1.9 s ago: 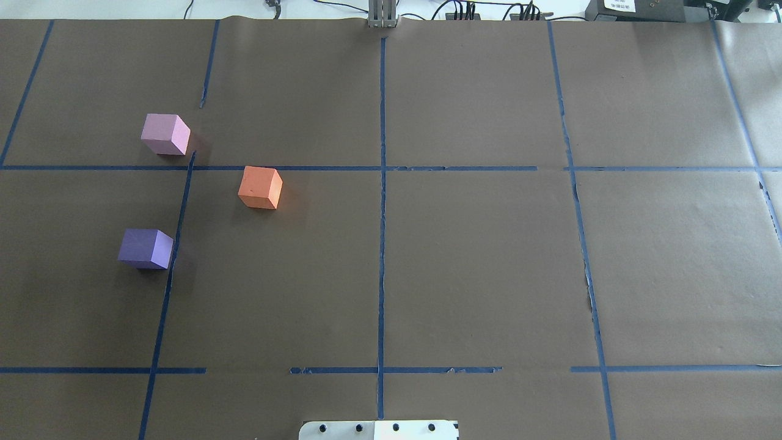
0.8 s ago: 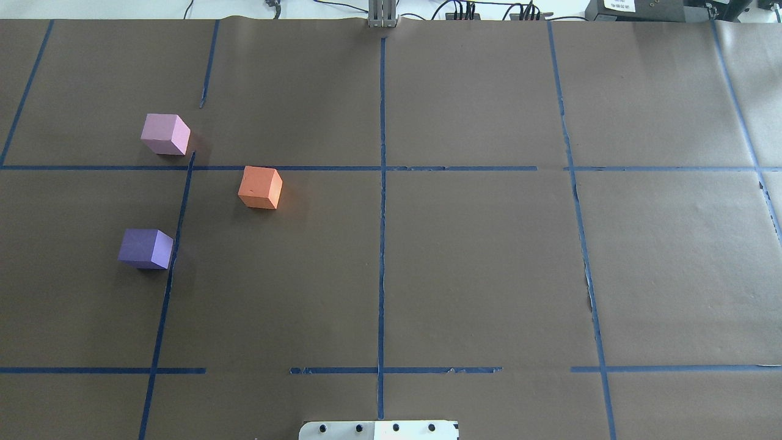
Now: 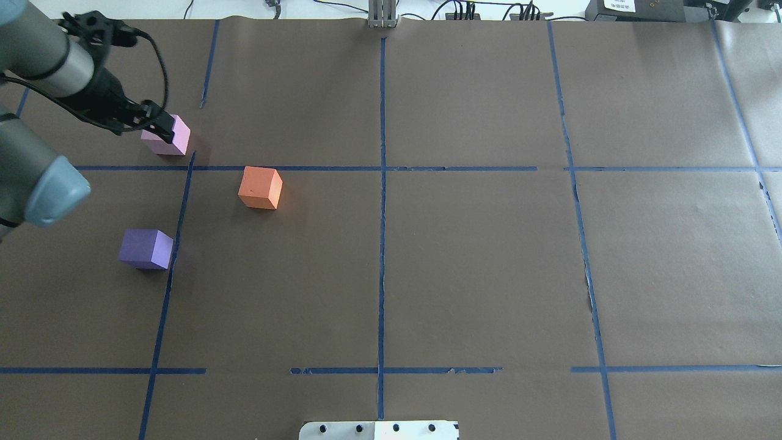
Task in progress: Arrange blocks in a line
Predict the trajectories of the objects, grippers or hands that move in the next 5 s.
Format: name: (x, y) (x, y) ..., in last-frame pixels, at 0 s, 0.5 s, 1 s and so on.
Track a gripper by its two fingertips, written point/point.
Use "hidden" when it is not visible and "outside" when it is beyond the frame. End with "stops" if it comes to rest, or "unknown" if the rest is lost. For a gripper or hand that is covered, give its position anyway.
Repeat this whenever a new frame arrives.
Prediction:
orange block: (260, 187) (260, 187) (260, 187) (260, 187) (260, 187) (252, 173) (239, 159) (177, 155) (130, 167) (144, 173) (158, 178)
black robot gripper: (119, 131)/(170, 137) (196, 162)/(246, 169) (230, 180)/(278, 186) (233, 185)/(281, 191) (237, 190)/(281, 195) (228, 175)/(271, 180) (215, 159)/(256, 163) (150, 155)/(194, 159) (102, 166)/(145, 171) (117, 172)/(159, 177) (132, 178)/(172, 183)

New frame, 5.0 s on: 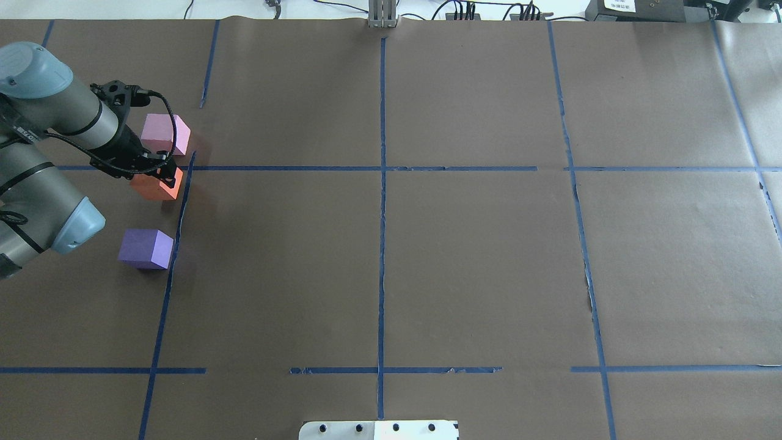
black robot gripper: (132, 178)/(172, 183) (130, 183)/(171, 189) (127, 185)/(168, 192) (127, 186)/(167, 192) (126, 187)/(169, 193) (124, 186)/(173, 189) (88, 150)/(139, 149) outside outside outside outside

